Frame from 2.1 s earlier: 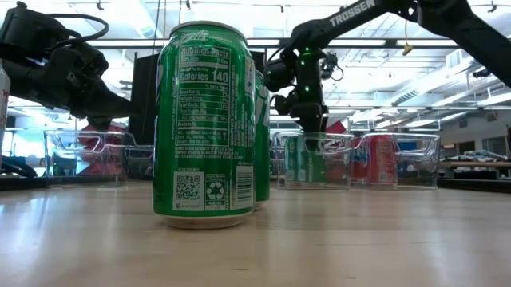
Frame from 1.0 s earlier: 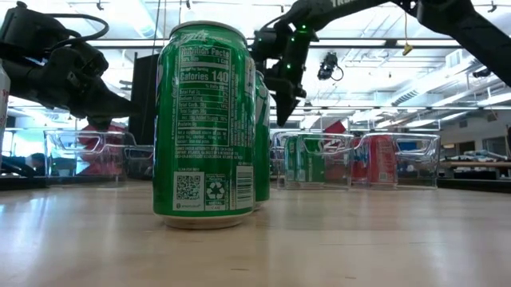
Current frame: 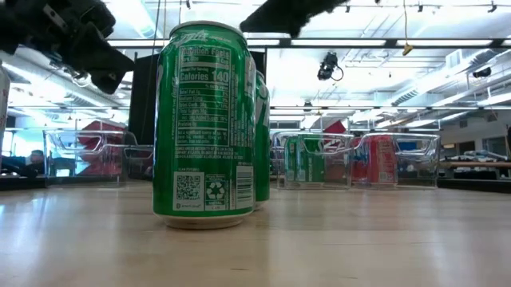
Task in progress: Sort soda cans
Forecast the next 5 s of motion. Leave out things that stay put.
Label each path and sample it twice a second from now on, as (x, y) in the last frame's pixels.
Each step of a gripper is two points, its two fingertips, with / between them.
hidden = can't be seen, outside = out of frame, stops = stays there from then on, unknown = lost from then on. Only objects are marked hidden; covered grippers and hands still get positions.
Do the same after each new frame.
white and pink can: (2, 120) (2, 120) (2, 120) (2, 120) (2, 120) (2, 120) (2, 120) (13, 119) (63, 116) (94, 116) (125, 115)
robot's left gripper: (134, 66)/(134, 66) (117, 62)/(116, 62) (15, 9)/(15, 8) outside outside outside outside outside (72, 92)/(60, 74) (140, 71)/(155, 64) (123, 95)/(141, 95)
robot's right gripper: (242, 29)/(242, 29) (265, 14)/(265, 16) (266, 8)/(265, 21) (266, 4)/(264, 20) (266, 4)/(264, 20) (266, 4)/(264, 20) (267, 5)/(265, 21) (267, 6)/(265, 21) (268, 8)/(265, 23) (269, 12)/(266, 26) (270, 17)/(268, 30)

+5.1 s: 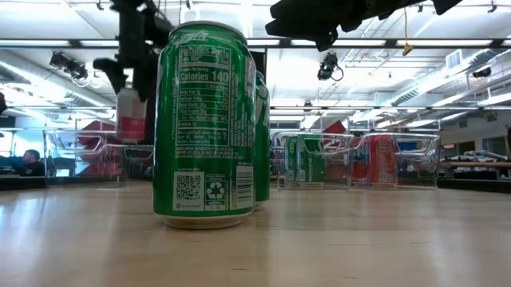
white and pink can: (132, 115) (143, 135) (151, 140) (150, 153) (149, 159) stops
clear plastic bin: (89, 159) (99, 158) (114, 158) stops
robot's left gripper: (123, 102)/(141, 102) (146, 134)/(165, 130) (144, 125)/(159, 125) (140, 139)/(155, 140) (143, 145)/(159, 147) (138, 141)/(154, 146) (132, 136)/(145, 142) (136, 109)/(149, 110) (152, 59)/(153, 50) (137, 47)/(127, 34) (19, 24)/outside

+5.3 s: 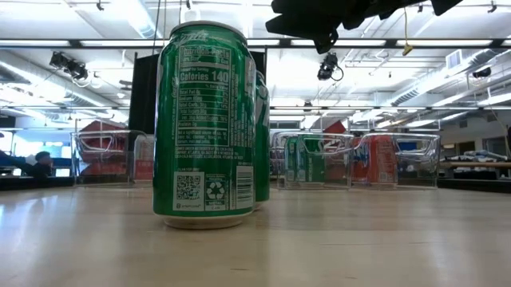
white and pink can: hidden hidden hidden hidden hidden hidden hidden hidden (73, 76) (127, 78) (132, 101)
robot's left gripper: outside outside outside outside outside outside outside outside (76, 51)/(59, 30) (126, 61)/(140, 52) (125, 86)/(137, 86)
robot's right gripper: (271, 11)/(268, 27) (272, 12)/(268, 28) (272, 11)/(268, 28) (272, 11)/(268, 28) (272, 11)/(268, 28) (272, 11)/(268, 28) (272, 12)/(269, 30) (273, 14)/(269, 31) (274, 18)/(270, 34) (276, 22)/(272, 38) (276, 23)/(272, 39)

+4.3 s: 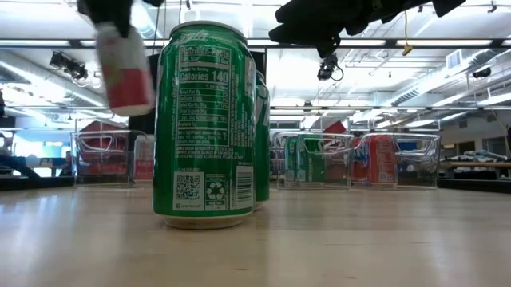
white and pink can: (125, 69) (130, 92) (127, 121) (117, 149) (119, 157) (121, 159) (121, 159) (121, 159) (121, 159) (127, 159) (136, 159)
clear plastic bin: (117, 158) (117, 158) (116, 158) (112, 159) (108, 159) (108, 159) (108, 159) (108, 159) (108, 159) (118, 159) (128, 159)
robot's left gripper: (113, 51)/(124, 38) (130, 79)/(142, 77) (127, 98)/(140, 97) (109, 133)/(121, 136) (112, 137)/(124, 140) (108, 135)/(123, 141) (110, 132)/(125, 138) (129, 101)/(136, 99) (96, 106)/(93, 106) (89, 133)/(89, 133) (141, 132)/(141, 132)

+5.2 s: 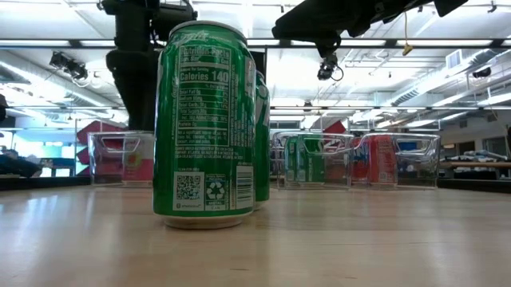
green Sprite can: (235, 139) (235, 139) (235, 139) (235, 139) (235, 138) (235, 137) hidden (256, 96) (264, 119) (272, 143) (277, 157)
robot's left gripper: (137, 125)/(137, 125) (197, 67)/(197, 67) (197, 17)/(197, 17) (182, 19)/(182, 19) (179, 29)/(179, 29) (179, 29)/(179, 29) (182, 30)/(182, 30) (183, 25)/(183, 24) (184, 22)/(184, 22) (184, 23)/(184, 23) (183, 27)/(183, 27)
robot's right gripper: (276, 29)/(274, 33) (277, 16)/(275, 25) outside/(280, 27) (230, 40)/(244, 68) (212, 60)/(231, 91) (222, 86)/(236, 107) (225, 41)/(239, 55) (258, 78)/(274, 82) (263, 121)/(278, 122) (260, 135)/(278, 135) (247, 99)/(269, 101)

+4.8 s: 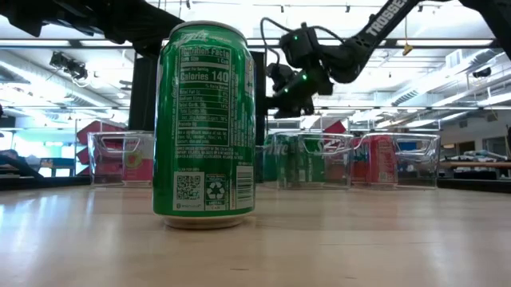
green Sprite can: (204, 127) (204, 127) (204, 127) (210, 140) (220, 162) (247, 172) (284, 172) (296, 173) (224, 172) (224, 173) (238, 172)
robot's left gripper: (184, 24)/(184, 23) (182, 31)/(182, 31) (183, 27)/(183, 27) (183, 27)/(183, 27) (182, 31)/(182, 30) (182, 33)/(182, 32) (182, 33)/(181, 33) (182, 34)/(181, 33) (179, 42)/(179, 41) stops
robot's right gripper: (253, 116)/(273, 117) (231, 50)/(245, 64) outside/(224, 48) (176, 19)/(191, 79) (175, 60)/(188, 95) (258, 63)/(240, 86) (314, 118)/(271, 102) (326, 146)/(281, 129) (238, 120)/(237, 128) (162, 162)/(168, 158) (188, 198)/(185, 185)

